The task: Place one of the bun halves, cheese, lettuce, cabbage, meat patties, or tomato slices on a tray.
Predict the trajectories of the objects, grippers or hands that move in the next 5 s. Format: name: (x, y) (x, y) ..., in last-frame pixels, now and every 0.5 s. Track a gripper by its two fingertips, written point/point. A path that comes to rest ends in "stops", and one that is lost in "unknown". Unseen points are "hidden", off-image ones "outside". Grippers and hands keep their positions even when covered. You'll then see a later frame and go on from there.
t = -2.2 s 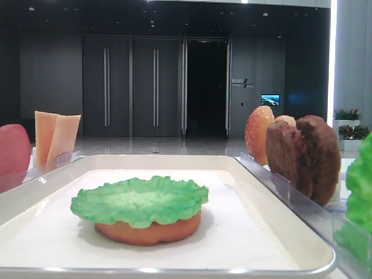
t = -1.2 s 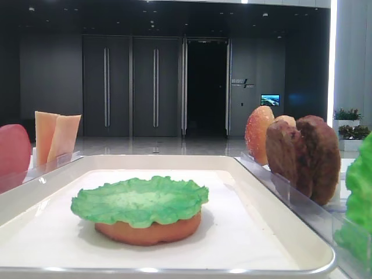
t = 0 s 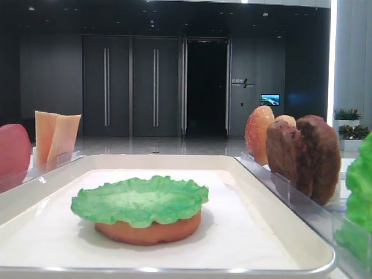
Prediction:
red tomato slice: (8, 160) (8, 160) (8, 160) (8, 160) (8, 160) (8, 160) (8, 160) (8, 160) (7, 160) (5, 160) (6, 148)
black robot gripper: outside outside outside (21, 81)/(0, 81) (29, 92)/(0, 92) (40, 108)/(0, 108) (48, 122)/(0, 122) (47, 139)/(0, 138) (22, 146)/(0, 144) (2, 145)/(0, 143) (1, 130)/(0, 129)

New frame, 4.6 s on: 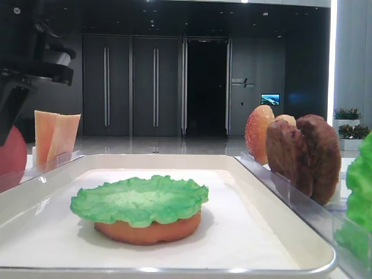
red tomato slice: (4, 160) (6, 143) (21, 122) (95, 105) (141, 119) (160, 140) (175, 158) (176, 159) (167, 165) (157, 181) (153, 193)
black robot gripper: (0, 144)/(0, 142) (1, 125)/(0, 124) (18, 101)/(2, 104) (92, 82)/(73, 88) (135, 95)/(118, 104) (152, 116)/(134, 125) (166, 133)/(149, 144) (167, 135)/(149, 146) (168, 123)/(126, 147) (143, 103)/(90, 129) (95, 66)/(39, 86)

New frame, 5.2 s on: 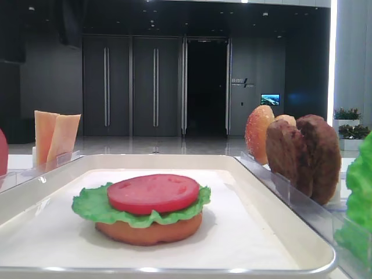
black robot gripper: (71, 46)/(14, 62) (67, 43)/(8, 56) outside outside outside outside outside outside outside outside outside

